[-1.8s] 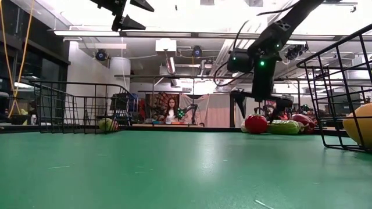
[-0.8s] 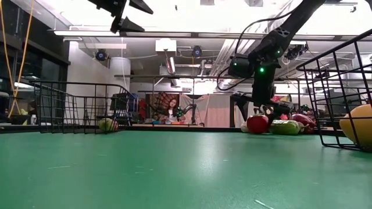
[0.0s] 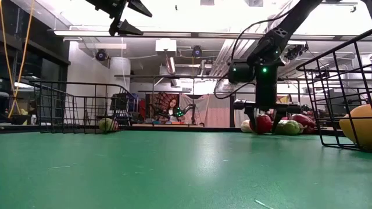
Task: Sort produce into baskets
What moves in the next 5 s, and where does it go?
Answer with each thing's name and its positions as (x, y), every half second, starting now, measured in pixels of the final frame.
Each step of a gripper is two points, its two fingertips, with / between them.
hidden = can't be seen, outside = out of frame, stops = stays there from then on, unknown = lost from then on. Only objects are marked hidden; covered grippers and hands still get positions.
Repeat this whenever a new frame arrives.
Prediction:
red tomato: (262, 124) (260, 124) (260, 124) (260, 124) (260, 124) (260, 124) (257, 124) (260, 124) (264, 124) (284, 124) (304, 124)
robot's left gripper: (143, 34)/(152, 18) (143, 34)/(152, 18) (143, 34)/(152, 17) (143, 34)/(152, 17) (143, 35)/(152, 17) (143, 34)/(152, 18) (142, 37)/(151, 21) (141, 38)/(150, 23) (140, 40)/(149, 25) stops
robot's right gripper: (256, 132)/(271, 134) (247, 96)/(262, 101) (239, 78)/(253, 85) (230, 88)/(250, 99) (230, 84)/(247, 96) (249, 102)/(270, 108) (250, 114)/(270, 121) (254, 115)/(273, 121) (261, 117)/(281, 121) (271, 114)/(300, 111) (261, 90)/(290, 94)

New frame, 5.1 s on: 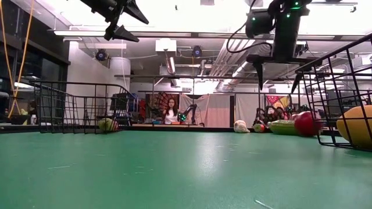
red tomato: (308, 124) (299, 124) (290, 124) (277, 124) (274, 123) (275, 123) (269, 123) (270, 123) (266, 123) (269, 108) (274, 89)
robot's right gripper: (263, 91)/(291, 94) (271, 93)/(299, 93) (275, 93)/(302, 92) (275, 104)/(302, 104) (259, 120)/(287, 125) (259, 122)/(287, 127) (257, 122)/(284, 126) (258, 124)/(284, 127) (248, 134)/(273, 137) (253, 135)/(274, 137) (253, 110)/(271, 115)

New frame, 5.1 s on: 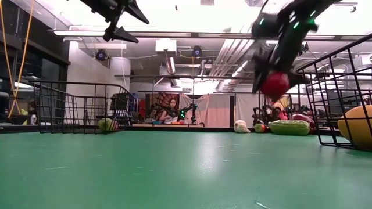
red tomato: (275, 85) (302, 30) hidden hidden hidden hidden hidden hidden hidden hidden hidden
green bitter gourd: (289, 127) (289, 127) (289, 127) (289, 127) (289, 127) (289, 127) (258, 110) (228, 94) (197, 77) (137, 59) (98, 59)
robot's left gripper: (139, 42)/(149, 25) (143, 53)/(154, 37) (145, 53)/(156, 34) (146, 52)/(156, 33) (148, 50)/(158, 31) (148, 49)/(158, 28) (148, 49)/(159, 27) outside outside outside outside
robot's right gripper: (255, 96)/(272, 103) (282, 21)/(293, 47) outside outside (245, 48)/(264, 67) (271, 118)/(294, 118) (280, 136)/(298, 130) (275, 131)/(287, 128) (190, 76)/(197, 82) (126, 41)/(133, 52) (93, 47)/(105, 65)

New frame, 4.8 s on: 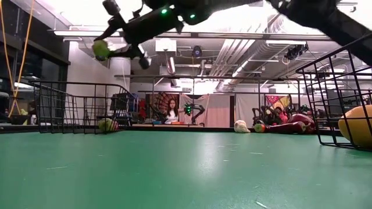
green bitter gourd: (101, 49) (93, 74) (85, 98) (77, 123) stops
dark red fruit: hidden hidden hidden hidden hidden hidden hidden hidden (92, 31) (220, 23) (308, 55)
robot's left gripper: outside outside outside (116, 30)/outside outside outside outside outside (60, 48)/(34, 31) (226, 29)/(229, 15) (329, 15)/outside
robot's right gripper: (98, 42)/(106, 54) (91, 45)/(105, 67) (171, 39)/(185, 43) (238, 26)/(251, 31) (239, 36)/(252, 54) (237, 35)/(250, 54) (237, 35)/(250, 54) (236, 35)/(250, 54) outside/(238, 14) outside outside

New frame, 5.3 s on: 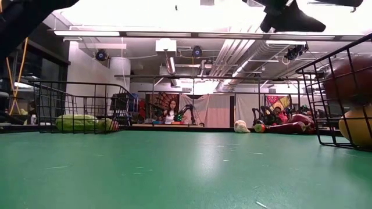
white garlic bulb: (241, 127) (241, 127) (241, 127) (241, 127) (241, 127) (241, 127) (241, 127) (241, 127) (241, 127) (250, 127) (254, 127)
robot's left gripper: (325, 25)/outside (258, 37)/(266, 20) (158, 49)/(156, 25) (123, 41)/(127, 16) (127, 38)/(129, 14) (127, 40)/(132, 21) (127, 43)/(130, 26) (123, 48)/(127, 32) stops
robot's right gripper: outside outside outside (231, 55)/(249, 60) (227, 107)/(244, 111) (231, 107)/(248, 110) (246, 110)/(268, 113) (235, 116)/(251, 123) (239, 121)/(251, 129) (243, 128)/(258, 134) (251, 131)/(268, 133)

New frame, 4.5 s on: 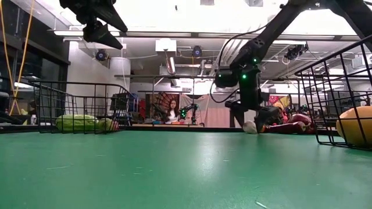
white garlic bulb: (250, 127) (254, 127) (257, 127) (257, 122) (240, 98) (203, 65) (173, 52) (162, 49) (151, 45) (108, 90) (80, 116)
robot's left gripper: (123, 49)/(128, 33) (123, 49)/(128, 33) (123, 49)/(128, 33) (122, 49)/(128, 32) (123, 42)/(123, 17) (124, 15)/outside outside outside outside outside outside
robot's right gripper: (243, 128)/(258, 134) (251, 131)/(268, 133) (250, 134)/(268, 136) (255, 135)/(264, 136) (243, 103)/(252, 105) (188, 63)/(196, 70) (166, 52)/(174, 61) (163, 45)/(170, 54) (143, 41)/(149, 52) (98, 51)/(107, 62) (94, 48)/(107, 66)

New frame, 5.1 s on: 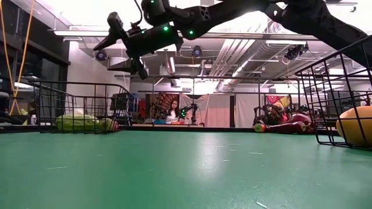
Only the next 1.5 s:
white garlic bulb: (79, 115) (94, 119) (109, 122) (118, 124)
robot's left gripper: outside outside (150, 8)/outside (52, 89)/(60, 78)
robot's right gripper: (96, 48)/(109, 67) (149, 37)/(160, 48) (206, 29)/(216, 33) (231, 53)/(244, 59)

